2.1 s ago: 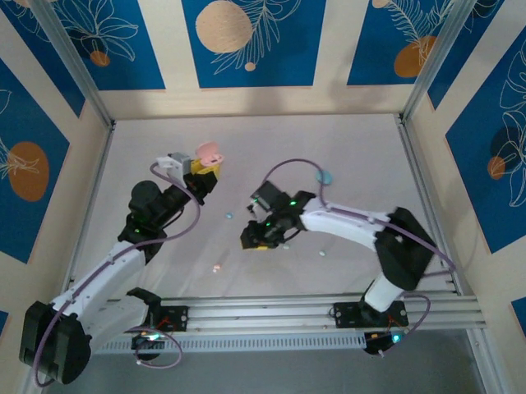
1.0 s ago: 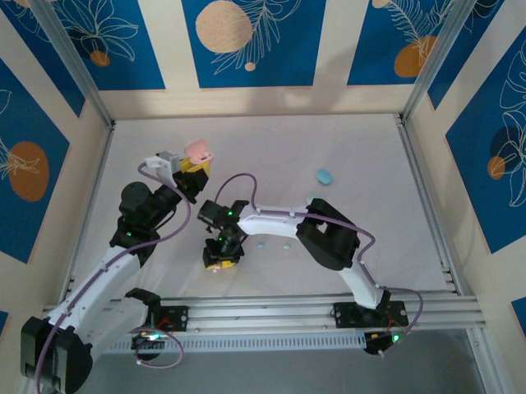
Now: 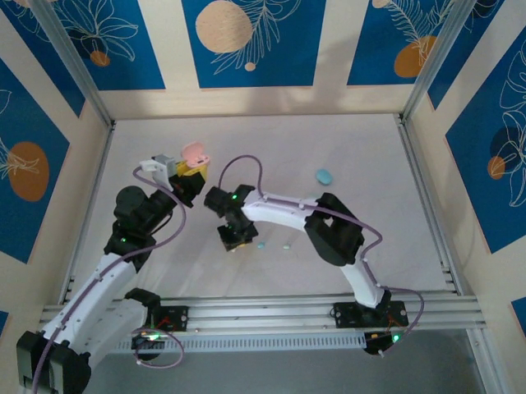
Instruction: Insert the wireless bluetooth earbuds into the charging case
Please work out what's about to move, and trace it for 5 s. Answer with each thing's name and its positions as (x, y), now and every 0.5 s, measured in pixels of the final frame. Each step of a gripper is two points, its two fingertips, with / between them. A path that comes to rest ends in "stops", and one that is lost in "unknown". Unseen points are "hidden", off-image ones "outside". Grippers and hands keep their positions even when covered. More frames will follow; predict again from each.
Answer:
pink charging case: (196, 156) (194, 158) (194, 159) (195, 159) (196, 159) (196, 159) (196, 159) (201, 159) (204, 160) (209, 165) (212, 169)
pink earbud: (233, 249) (268, 224) (272, 217) (277, 207) (279, 203) (278, 203) (275, 204) stops
robot's left gripper: (195, 162)/(202, 166) (193, 165)/(200, 168) (193, 165)/(201, 169) (194, 166)/(202, 169) (194, 166)/(202, 169) (196, 166)/(203, 169) (196, 166)/(203, 169) (200, 165)/(207, 169) (203, 166)/(210, 171) (207, 169)/(213, 175) (211, 173)/(216, 181)
robot's right gripper: (233, 248)/(240, 245) (271, 220)/(278, 218) (269, 218)/(279, 215) (278, 202)/(289, 201) (273, 200)/(284, 200) (271, 199)/(282, 200) (258, 200)/(268, 200) (261, 196)/(273, 195) (270, 202)/(281, 205) (269, 203)/(279, 205) (267, 201)/(276, 202)

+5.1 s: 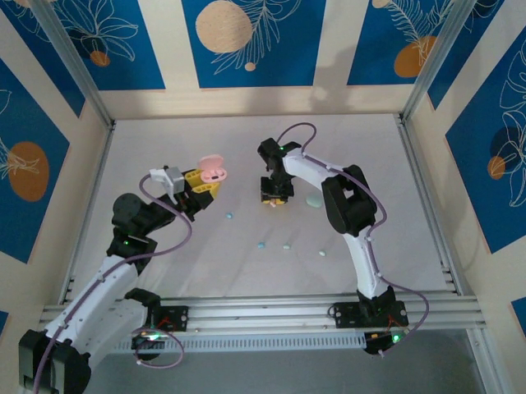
pink charging case: (213, 170) (213, 171) (213, 172) (213, 172) (213, 172) (225, 176) (239, 182) (248, 185) stops
pink earbud: (273, 204) (273, 204) (273, 203) (273, 203) (274, 203) (273, 186) (268, 172) (247, 178) hidden hidden hidden
robot's left gripper: (210, 173)/(216, 181) (210, 174)/(216, 182) (210, 175)/(216, 182) (210, 175)/(216, 182) (210, 175)/(216, 182) (211, 175)/(217, 182) (240, 186)/(244, 194) (248, 186)/(252, 194) stops
robot's right gripper: (268, 202)/(276, 202) (270, 203)/(277, 202) (267, 199)/(275, 198) (268, 199)/(275, 199) (269, 201)/(274, 201) (273, 200)/(276, 199) (265, 163)/(268, 164) (244, 175)/(248, 175) (237, 183)/(241, 183) stops

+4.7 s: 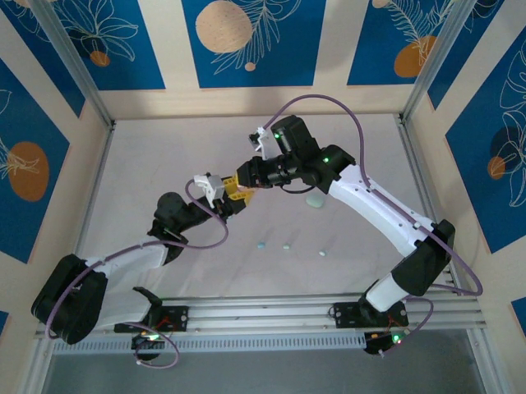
pink charging case: (248, 183) (248, 182) (247, 182) (247, 181) (247, 180) (248, 179) (249, 180) (252, 179) (254, 175) (256, 176) (264, 179)
robot's left gripper: (246, 183)/(251, 191) (246, 183)/(251, 190) (246, 181)/(250, 189) (245, 180)/(250, 188) (245, 180)/(250, 187) (245, 181)/(250, 190) (246, 180)/(251, 188) (250, 178)/(254, 186) (253, 172)/(257, 180) (255, 173)/(259, 181) (243, 173)/(256, 191)
robot's right gripper: (237, 180)/(240, 180) (236, 180)/(240, 179) (237, 180)/(243, 179) (238, 178)/(245, 177) (240, 176)/(248, 174) (257, 151)/(267, 151) (248, 166)/(259, 166) (260, 173)/(271, 178) (253, 174)/(258, 181) (257, 172)/(259, 176) (271, 167)/(274, 171)

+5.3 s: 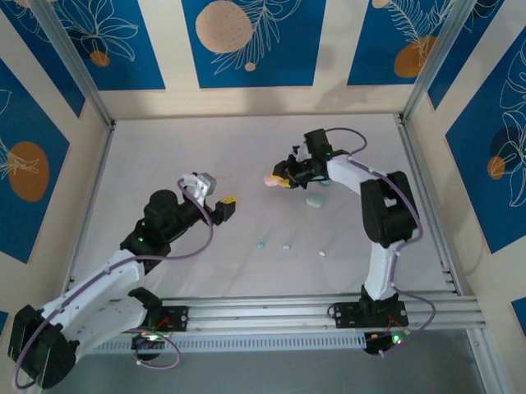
mint green charging case: (315, 200) (315, 200) (315, 200) (315, 200) (315, 200) (307, 204) (306, 207) (305, 207) (297, 203) (272, 189) (266, 188)
robot's left gripper: (216, 180)/(235, 195) (208, 187)/(228, 200) (208, 187)/(229, 200) (211, 185)/(232, 199) (214, 186)/(235, 199) (215, 185)/(236, 198) (216, 185)/(236, 199) (217, 185)/(237, 199) (219, 184)/(239, 195) (240, 176)/(254, 179) (258, 182)/(268, 186)
robot's right gripper: (272, 176)/(276, 180) (263, 176)/(267, 179) (266, 177)/(277, 183) (301, 174)/(315, 178) (307, 191)/(321, 194) (298, 200)/(313, 200) (296, 207)/(311, 204) (298, 209)/(311, 206) (294, 206)/(303, 202) (266, 197)/(272, 186) (262, 197)/(266, 185)

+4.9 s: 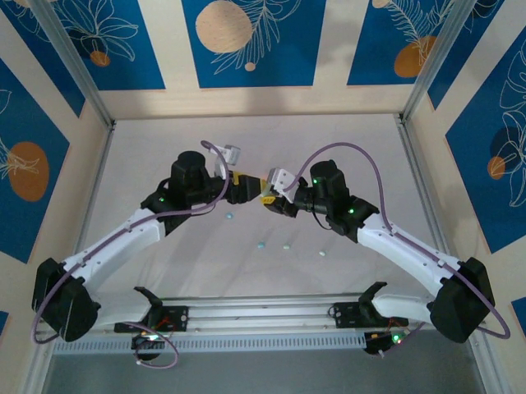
mint green charging case: (266, 188) (267, 186) (268, 184) (269, 182) (266, 182) (266, 182) (265, 181) (263, 191) (261, 195) stops
robot's left gripper: (254, 179)/(266, 183) (262, 186)/(268, 188) (261, 184)/(265, 185) (264, 178)/(267, 178) (262, 178)/(265, 177) (262, 178)/(265, 177) (254, 177)/(264, 184) (251, 188)/(259, 211) (255, 191)/(260, 209) stops
robot's right gripper: (262, 197)/(267, 185) (260, 197)/(264, 185) (263, 200)/(270, 183) (279, 198)/(286, 178) (272, 196)/(277, 177) (265, 189)/(269, 175) (266, 187)/(268, 175) (266, 197)/(266, 186) (264, 201)/(262, 190) stops

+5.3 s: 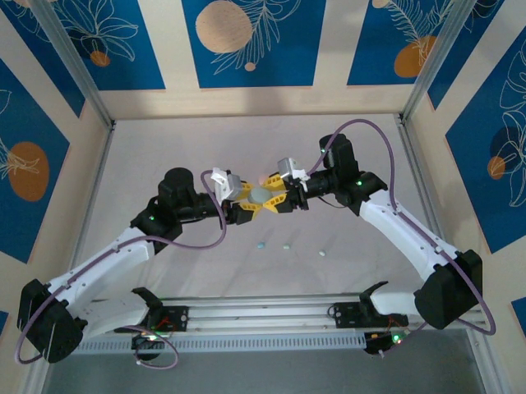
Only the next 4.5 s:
mint green charging case: (261, 195) (262, 195) (262, 195) (262, 190) (257, 183) stops
robot's left gripper: (259, 194)/(262, 206) (259, 194)/(262, 205) (260, 197)/(262, 207) (260, 195)/(263, 203) (256, 188)/(260, 195) stops
robot's right gripper: (264, 203)/(262, 192) (266, 203)/(264, 185) (266, 190)/(266, 173) (276, 167)/(287, 151) (318, 214)/(333, 224) (314, 234)/(328, 241) (312, 239)/(326, 246) (312, 248)/(327, 253) (318, 249)/(329, 251) (319, 251)/(327, 252)

